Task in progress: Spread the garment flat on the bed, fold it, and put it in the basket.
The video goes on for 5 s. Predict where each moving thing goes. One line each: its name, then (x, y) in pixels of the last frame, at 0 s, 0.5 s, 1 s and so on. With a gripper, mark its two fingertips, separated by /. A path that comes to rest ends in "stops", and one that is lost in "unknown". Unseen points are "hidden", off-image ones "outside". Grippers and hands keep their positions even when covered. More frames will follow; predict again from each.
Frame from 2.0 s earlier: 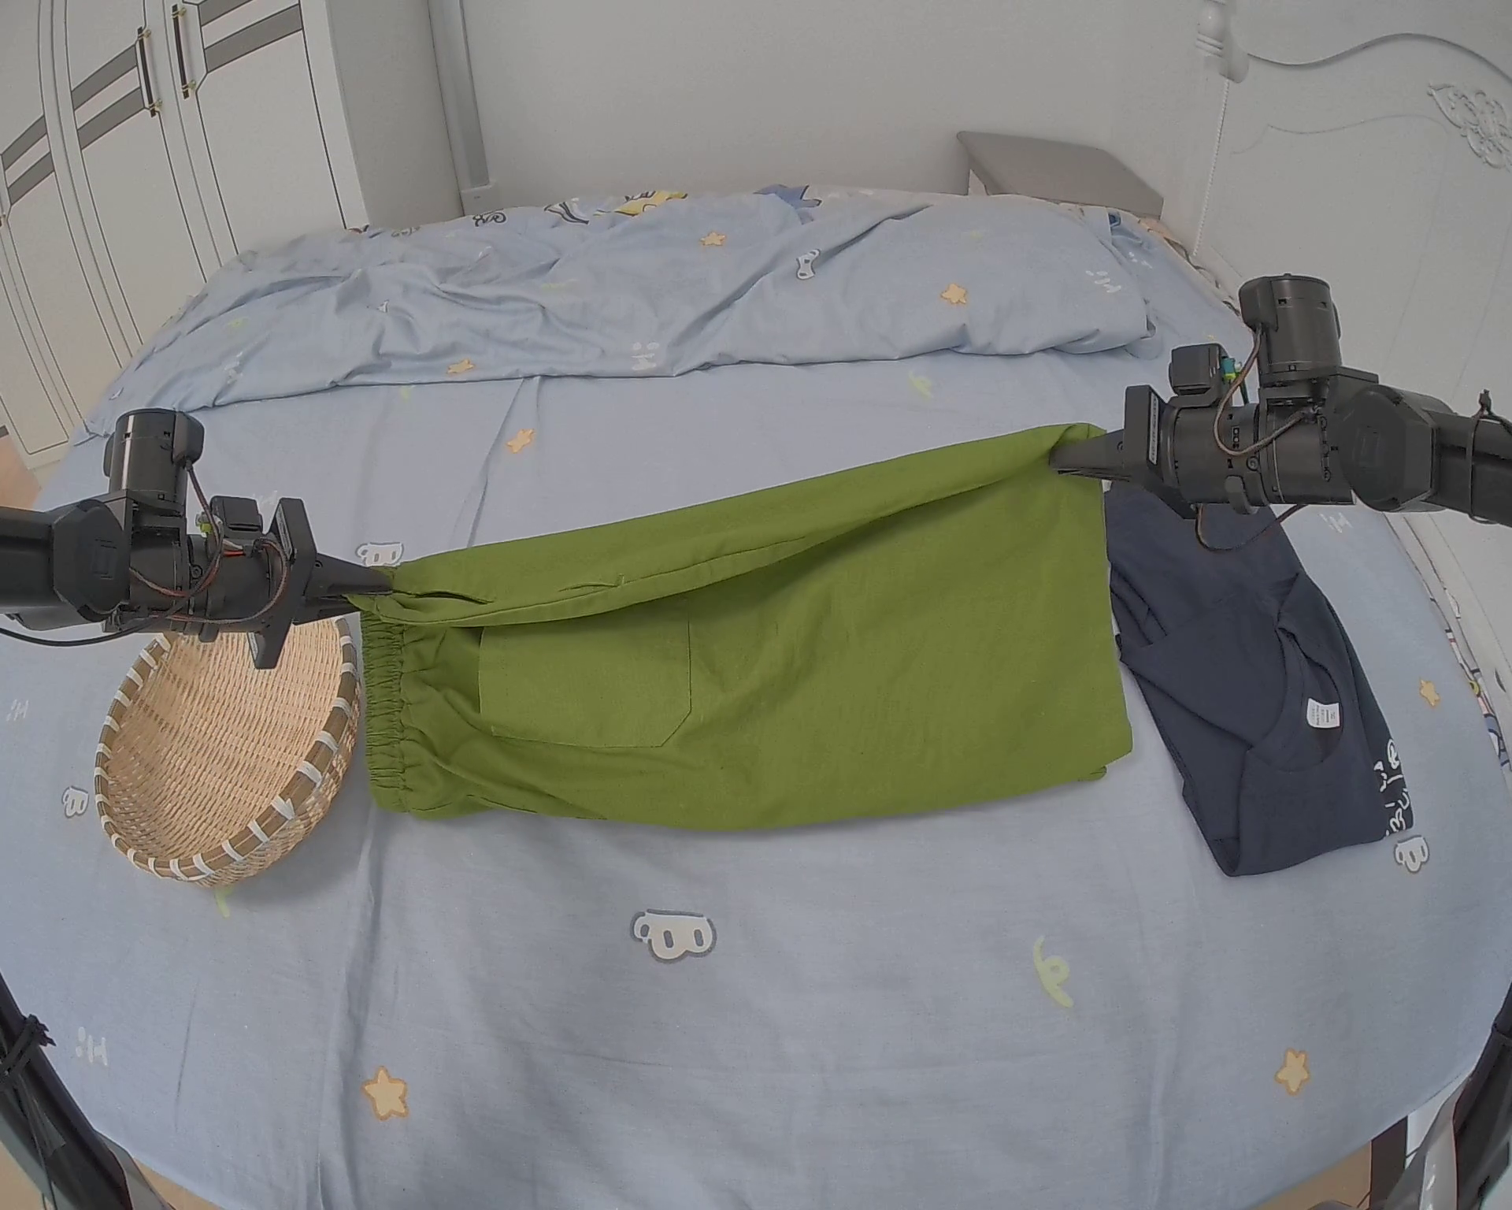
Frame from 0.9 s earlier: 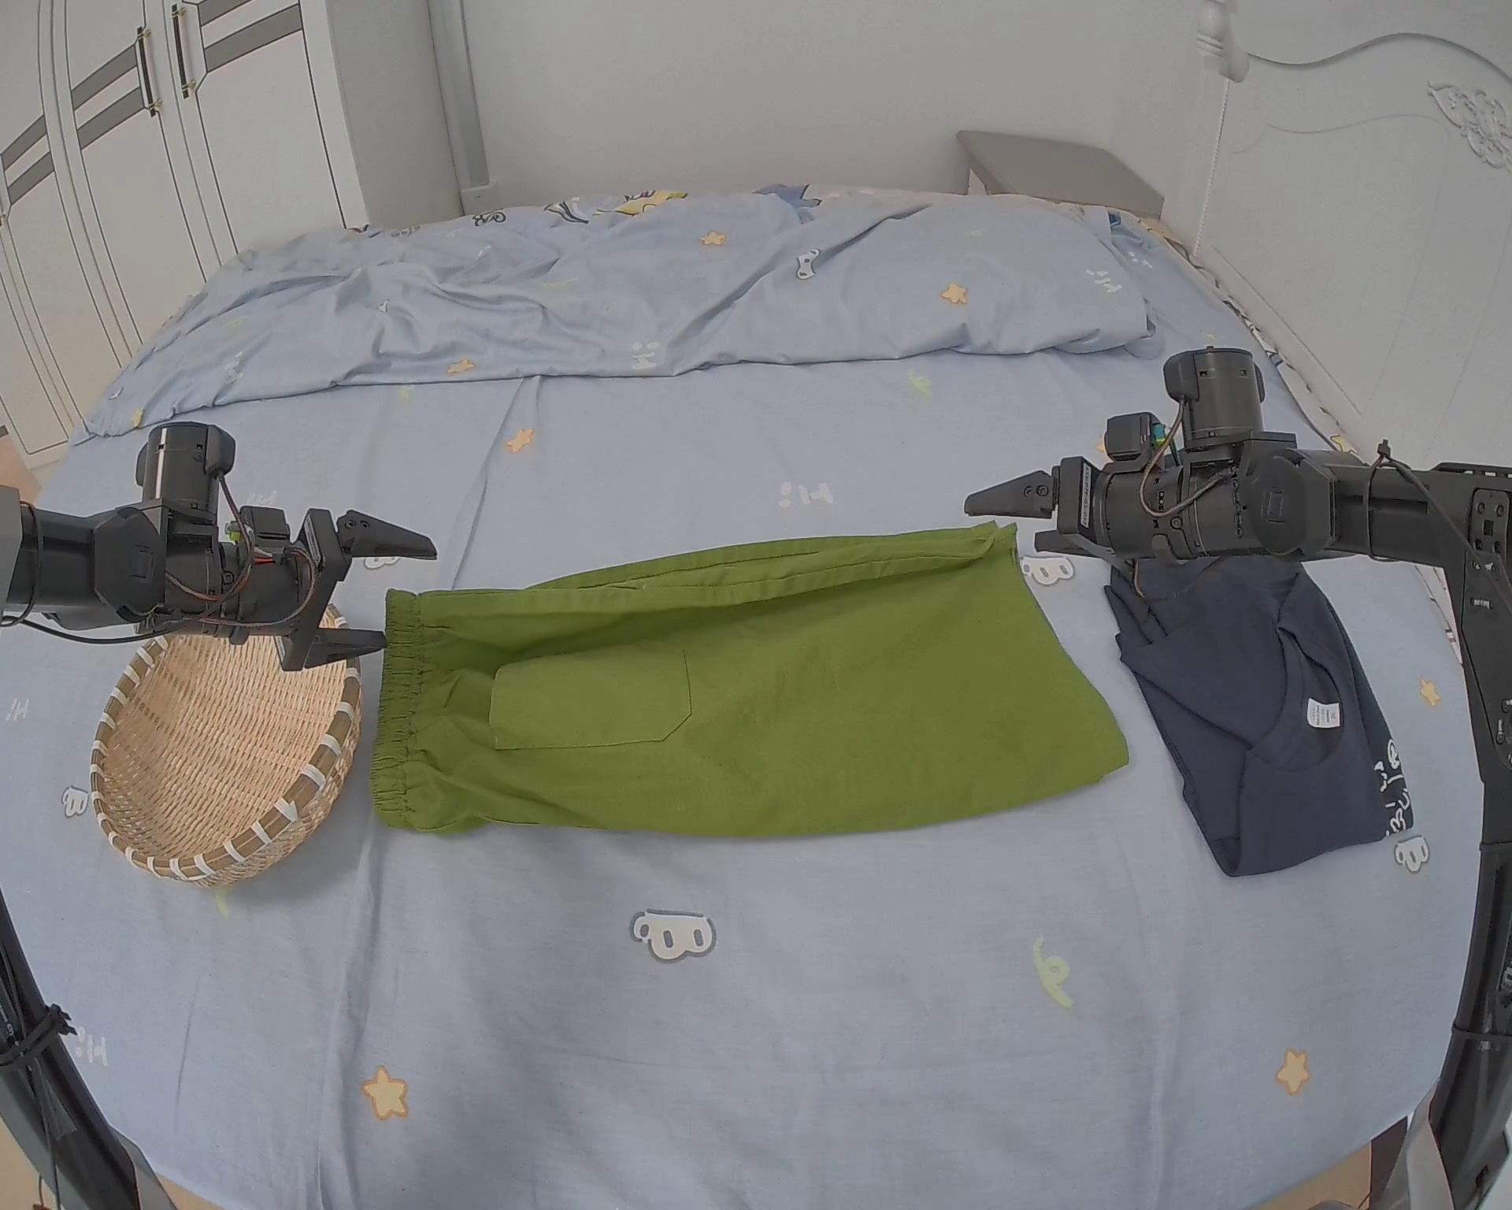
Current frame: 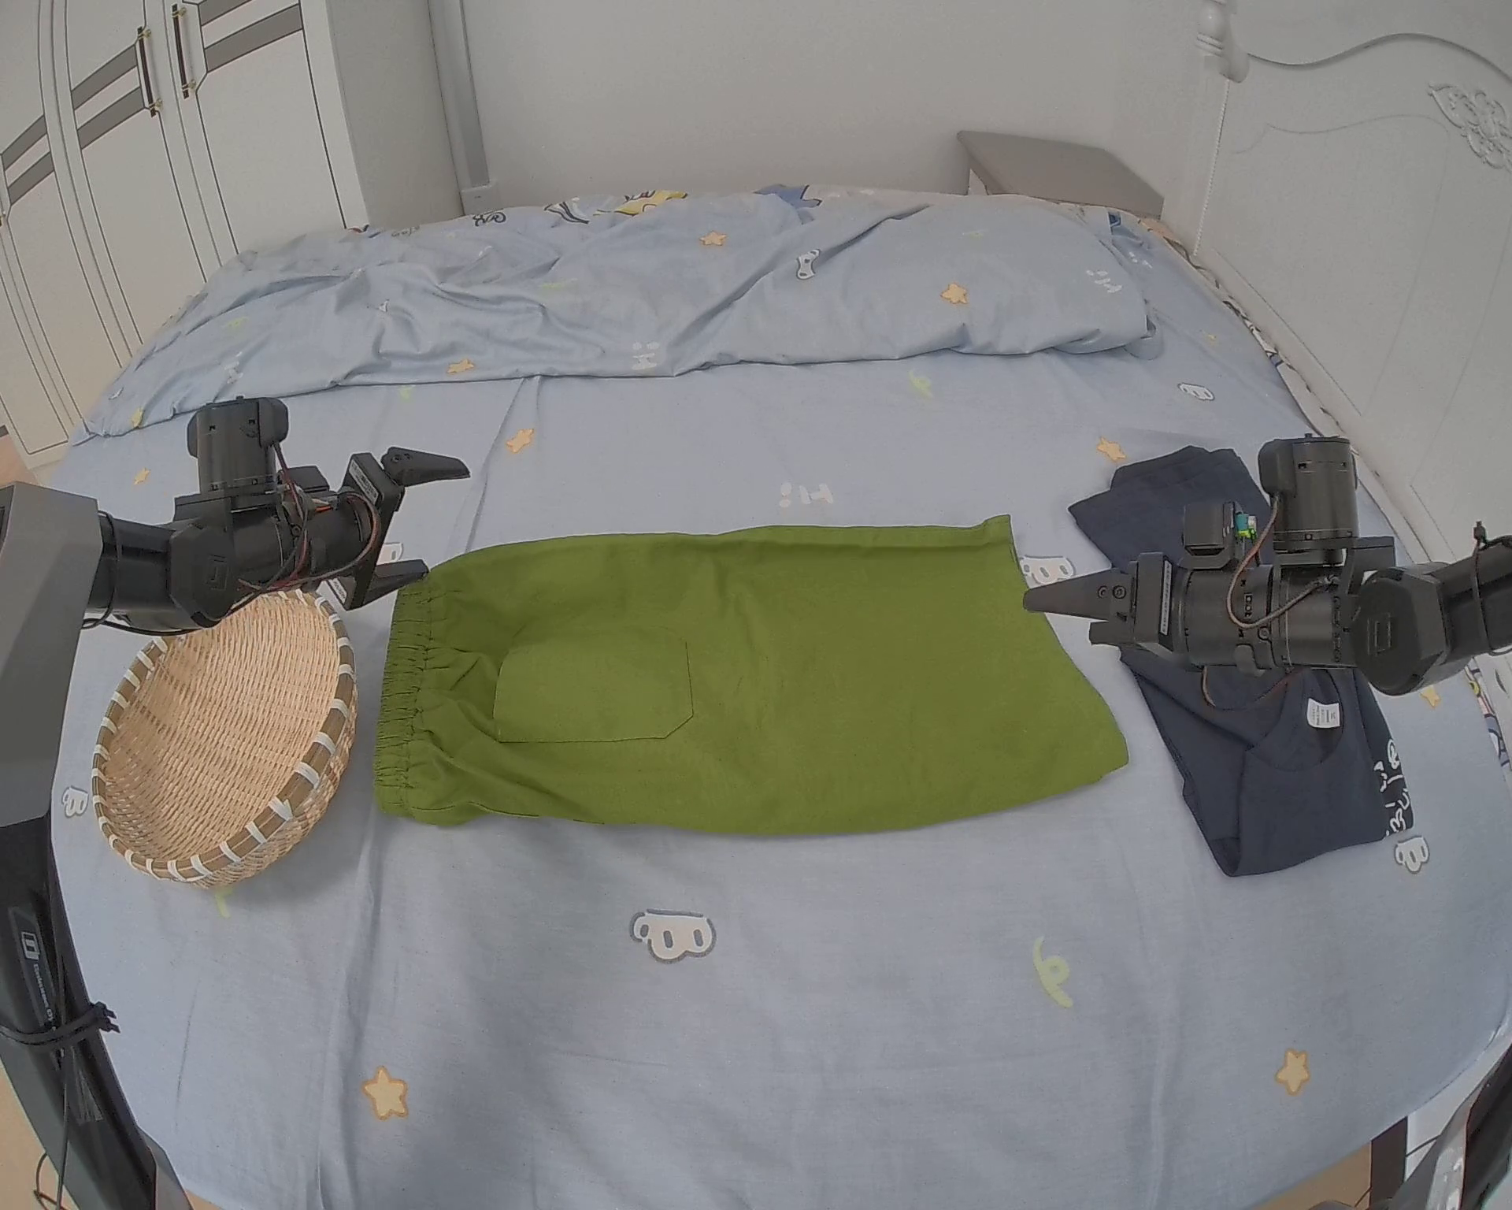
round wicker basket: (227, 737) (227, 737) (227, 737) (212, 729) (191, 721) stops
robot's left gripper: (419, 560)/(457, 469) (426, 571)/(464, 481) (423, 612)/(464, 526) (397, 722)/(444, 652) (380, 729)/(427, 664) (398, 747)/(452, 694) (410, 748)/(463, 698) (434, 748)/(475, 688) (454, 730)/(461, 720) (444, 698)/(450, 686) (436, 685)/(443, 674)
robot's right gripper: (1022, 606)/(1085, 633) (1048, 577)/(1108, 606) (1055, 561)/(1114, 592) (1063, 562)/(1118, 592) (1057, 568)/(1112, 596) (1051, 576)/(1108, 602) (1047, 579)/(1105, 605) (1040, 587)/(1098, 612) (1040, 602)/(1098, 630) (1056, 681)/(1114, 710) (1019, 713)/(1078, 739)

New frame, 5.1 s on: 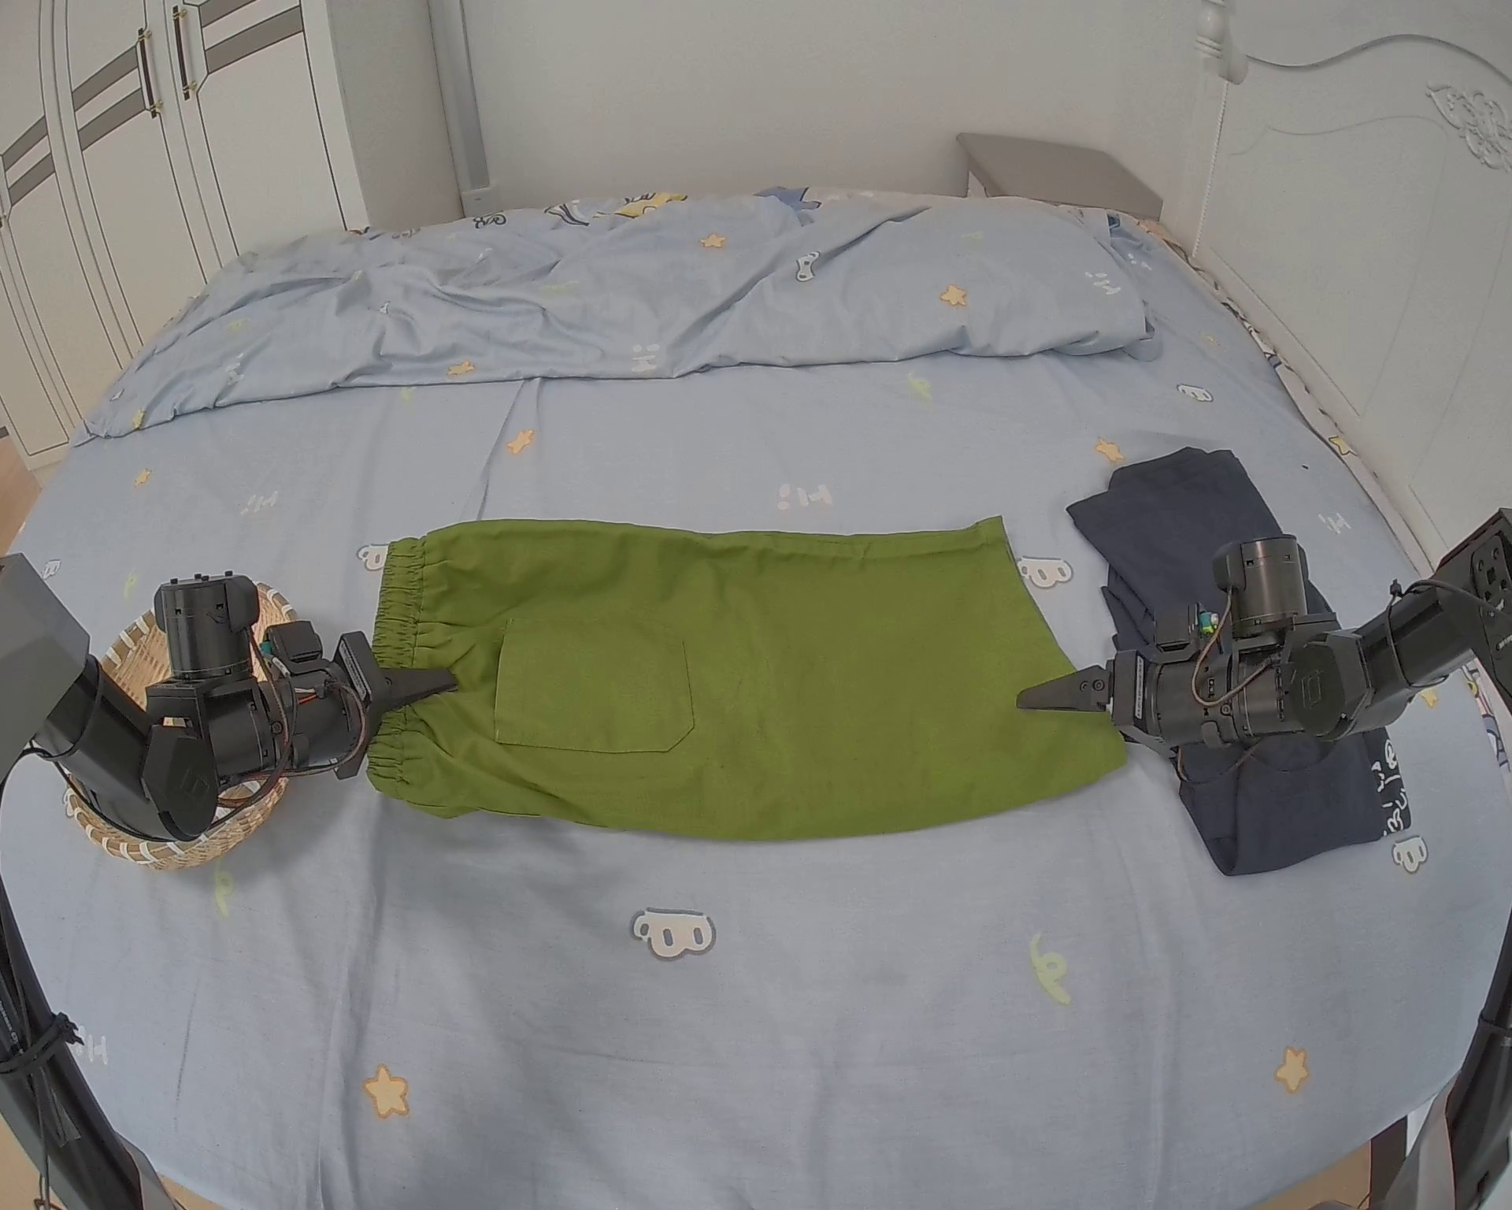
green shorts: (728, 676) (728, 678) (736, 700) (744, 721) (762, 873) (757, 960) (725, 964) (696, 959) (667, 953) (685, 948) (777, 962)
robot's left gripper: (436, 685)/(442, 673) (436, 684)/(442, 672) (435, 687)/(442, 676) (422, 727)/(429, 715) (409, 908)/(418, 899) (398, 982)/(408, 976) (357, 968)/(366, 962) (264, 903)/(275, 901) (275, 857)/(290, 858) (407, 827)/(428, 831) (700, 842)/(730, 840)
robot's right gripper: (1011, 715)/(1069, 742) (1000, 721)/(1040, 765) (1026, 744)/(1030, 748) (1077, 760)/(1081, 765) (1126, 976)/(1130, 978) (1126, 1036)/(1141, 1035) (1143, 975)/(1177, 977) (1175, 808)/(1221, 810) (1192, 777)/(1235, 779) (1190, 786)/(1233, 786) (1187, 790)/(1231, 790)

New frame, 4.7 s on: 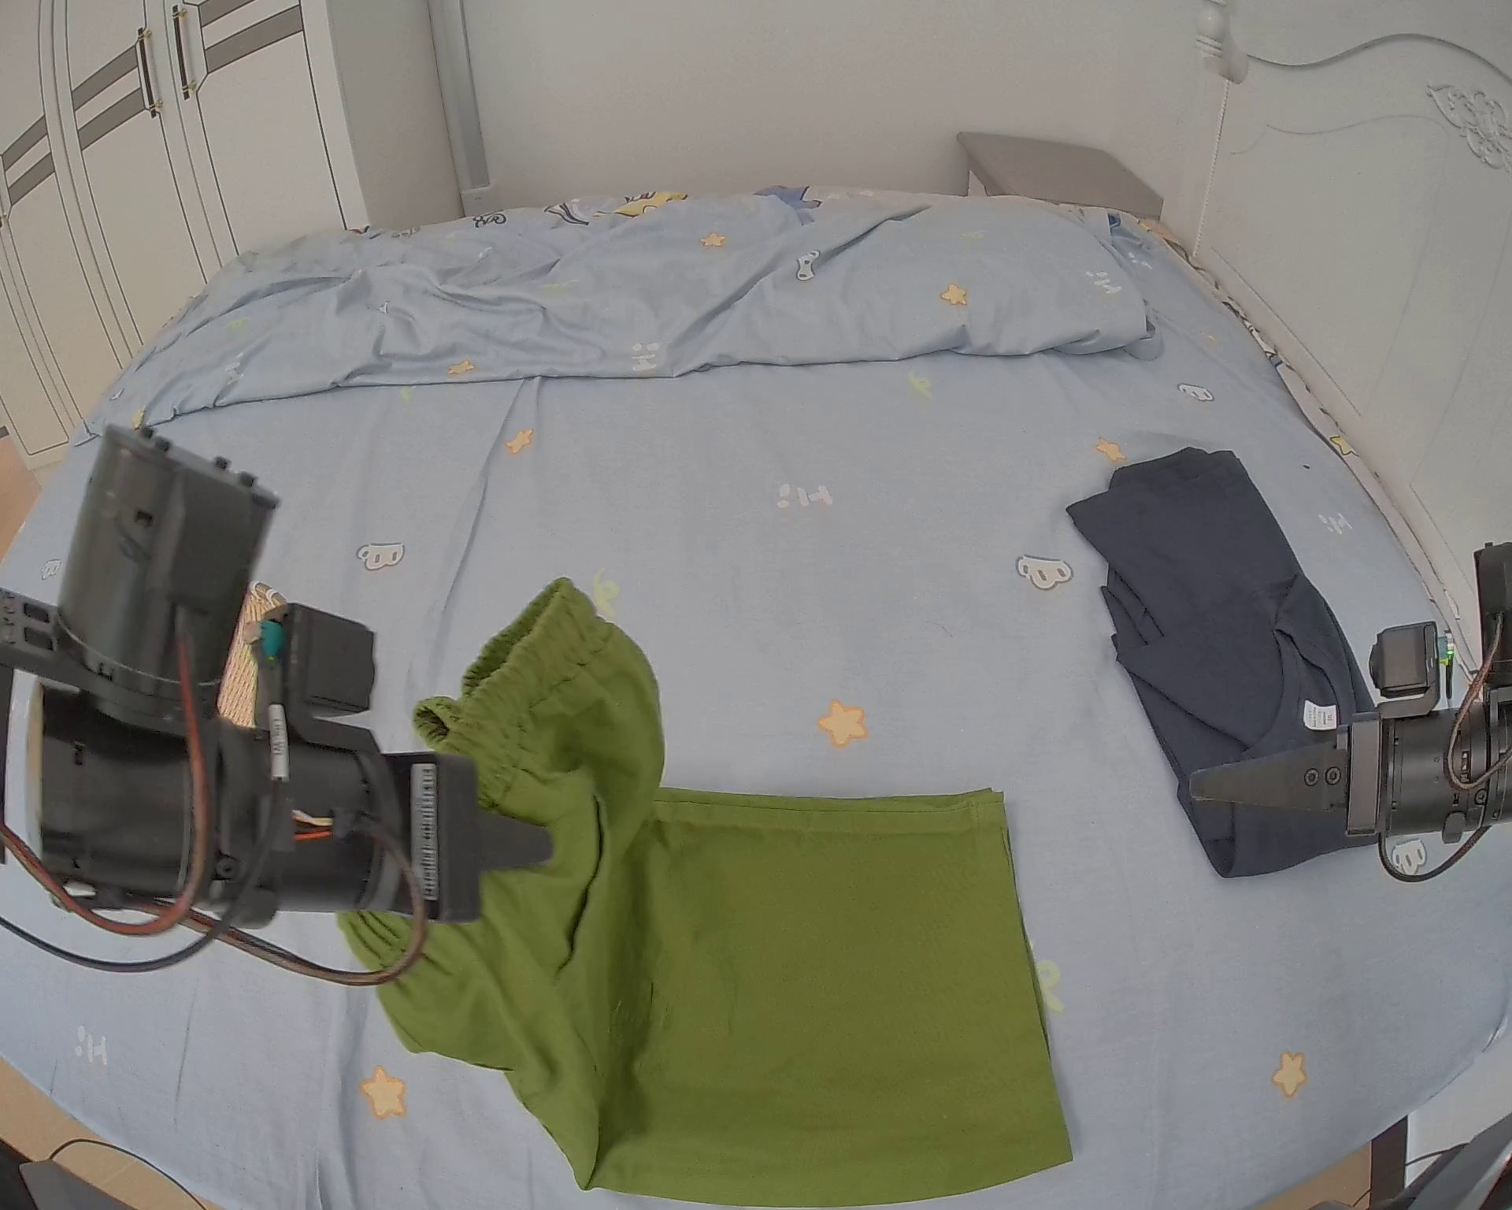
green shorts: (721, 945) (815, 974) (827, 988) (827, 993) (827, 997) (827, 997) (831, 997) (838, 997) (841, 997) (841, 997) (822, 994)
robot's left gripper: (516, 829)/(541, 830) (768, 899)/(798, 898) (837, 927)/(871, 924) (845, 922)/(1019, 882) (628, 887)/(751, 829) (570, 905)/(667, 860) (600, 945)/(696, 905) (628, 987)/(721, 953) (678, 1005)/(769, 981) (724, 1006)/(736, 1003) (714, 1006)/(722, 1004)
robot's right gripper: (1189, 788)/(1232, 787) (1186, 794)/(1230, 793) (1181, 801)/(1226, 800) (1163, 825)/(1210, 819) (1046, 972)/(1101, 918) (857, 1113)/(942, 1037) (875, 1162)/(958, 1099) (910, 1149)/(986, 1098) (914, 1148)/(985, 1099) (914, 1148)/(982, 1096) (927, 1055)/(997, 1020)

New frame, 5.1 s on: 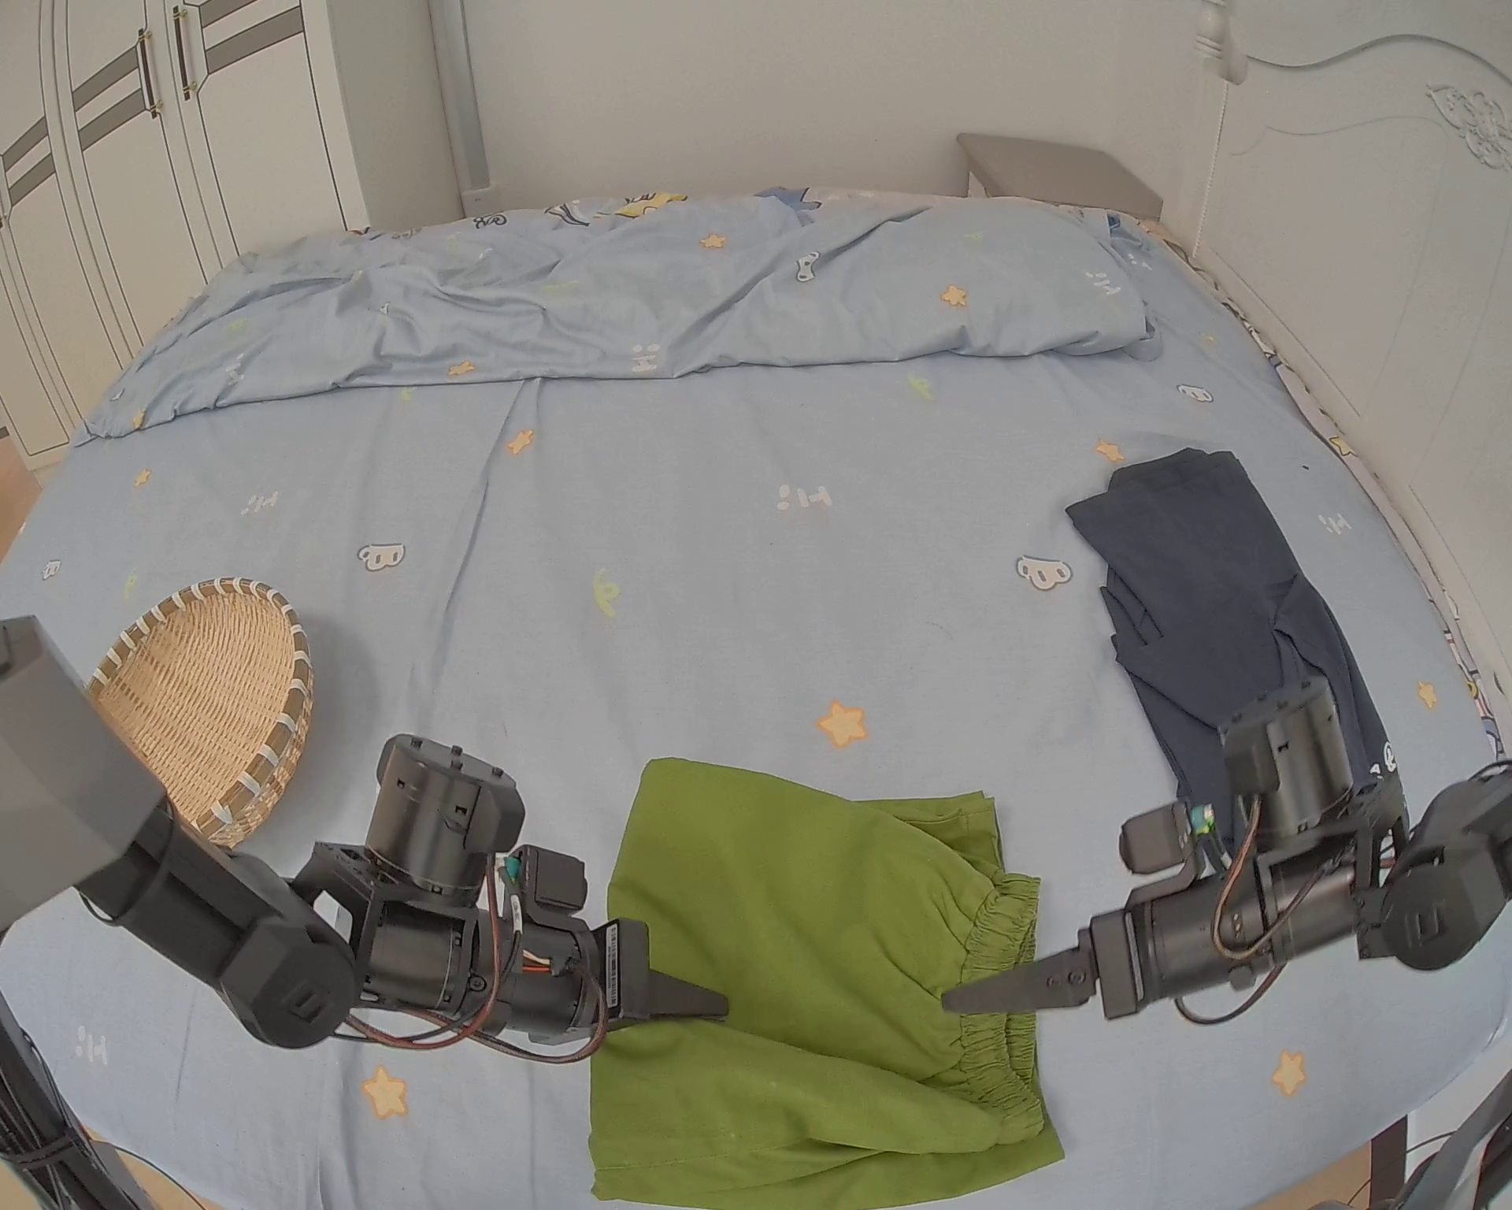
green shorts: (817, 993) (718, 912) (679, 865) (658, 844) (649, 842) (577, 736) (489, 605) (428, 655) (422, 688) (416, 722) (410, 748)
round wicker basket: (191, 721) (191, 721) (227, 729) (283, 739) (354, 749) (370, 754) (371, 756) (364, 763) (357, 778) (350, 792) (344, 803)
robot's left gripper: (708, 1000)/(717, 997) (633, 863)/(643, 860) (588, 792)/(596, 788) (590, 796)/(599, 793) (607, 793)/(616, 792) (574, 698)/(584, 699) (443, 514)/(452, 512) (339, 576)/(346, 573) (307, 702)/(314, 697) (335, 804)/(343, 799) (348, 839)/(356, 835)
robot's right gripper: (939, 1006)/(1009, 978) (996, 805)/(1060, 811) (1020, 774)/(1080, 786) (1018, 780)/(1078, 790) (1031, 776)/(1088, 784) (1036, 768)/(1093, 777) (1042, 761)/(1098, 769) (1061, 749)/(1111, 757) (1061, 762)/(1110, 766) (1053, 778)/(1104, 778) (1047, 787)/(1099, 786)

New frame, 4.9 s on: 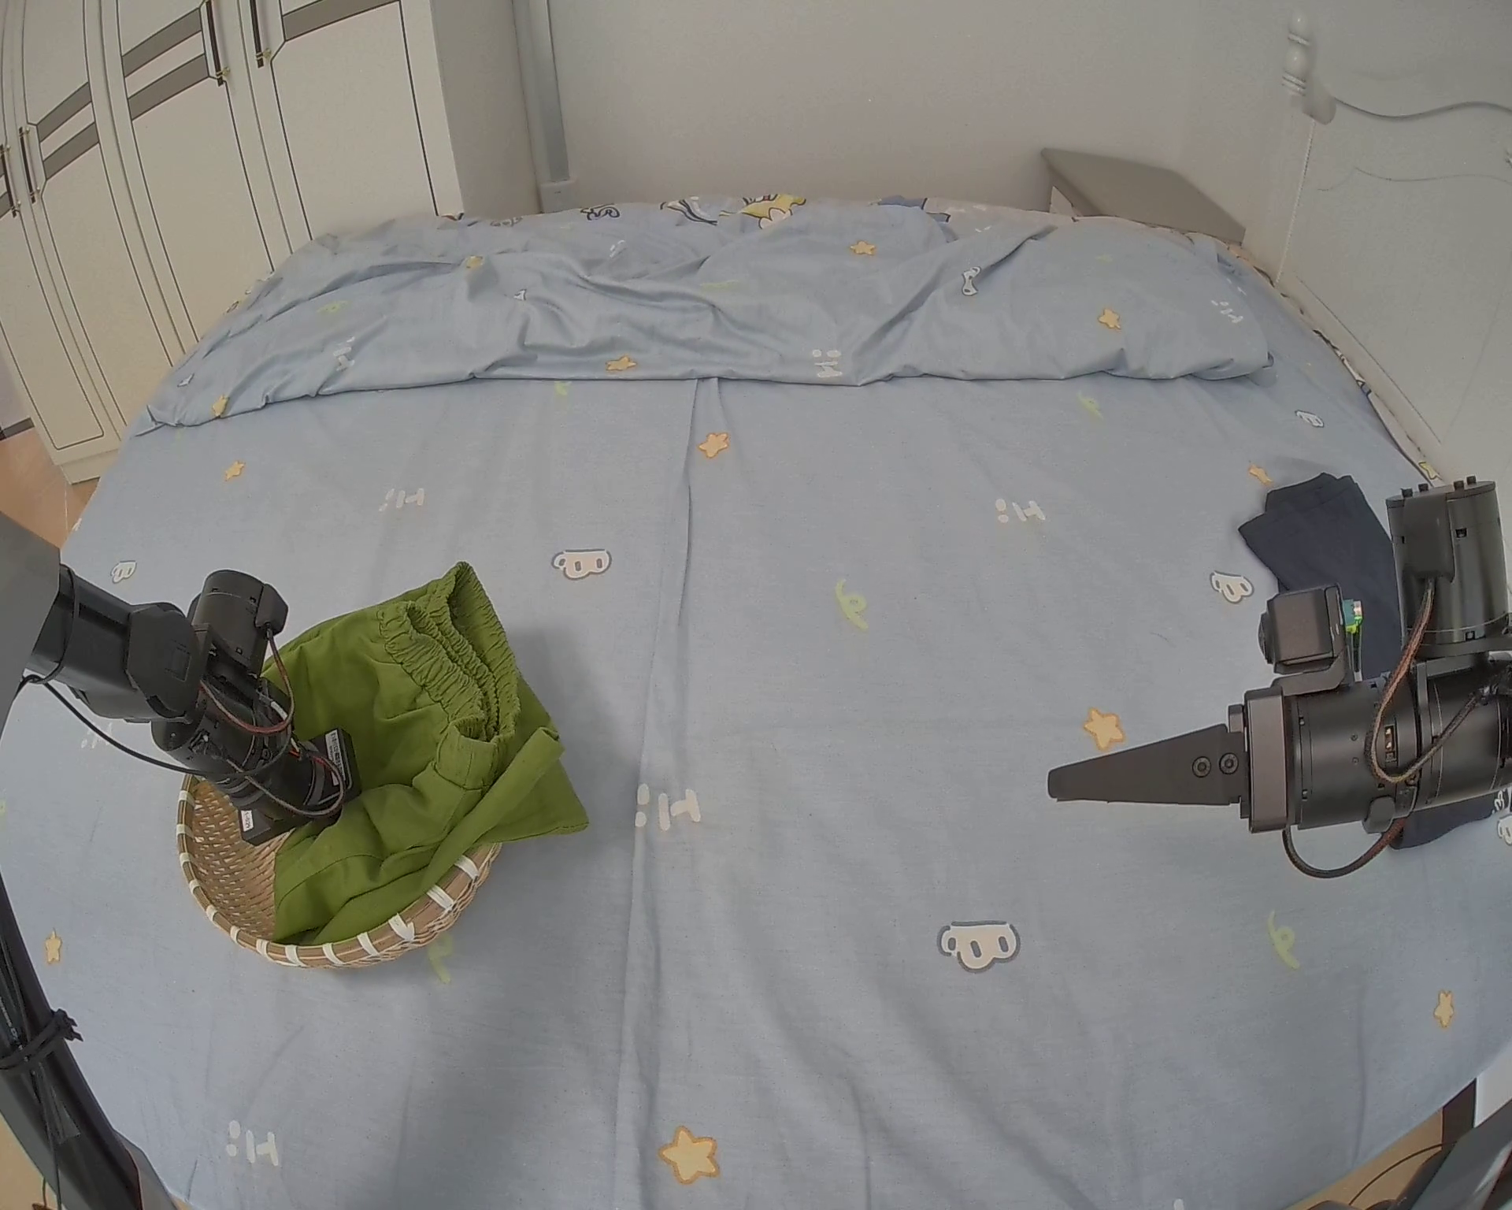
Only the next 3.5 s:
robot's left gripper: (347, 839)/(355, 835) (308, 825)/(369, 798) (249, 782)/(345, 738) (205, 690)/(311, 641) (95, 786)/(204, 794) (28, 951)/(111, 968) (64, 1005)/(170, 1067) (76, 1015)/(189, 1087)
robot's right gripper: (1047, 787)/(1099, 786) (1046, 788)/(1098, 786) (1046, 790)/(1098, 788) (1085, 815)/(1140, 788) (1313, 981)/(1348, 889) (1358, 1131)/(1402, 1026) (1351, 1151)/(1402, 1049) (1401, 1039)/(1476, 962)

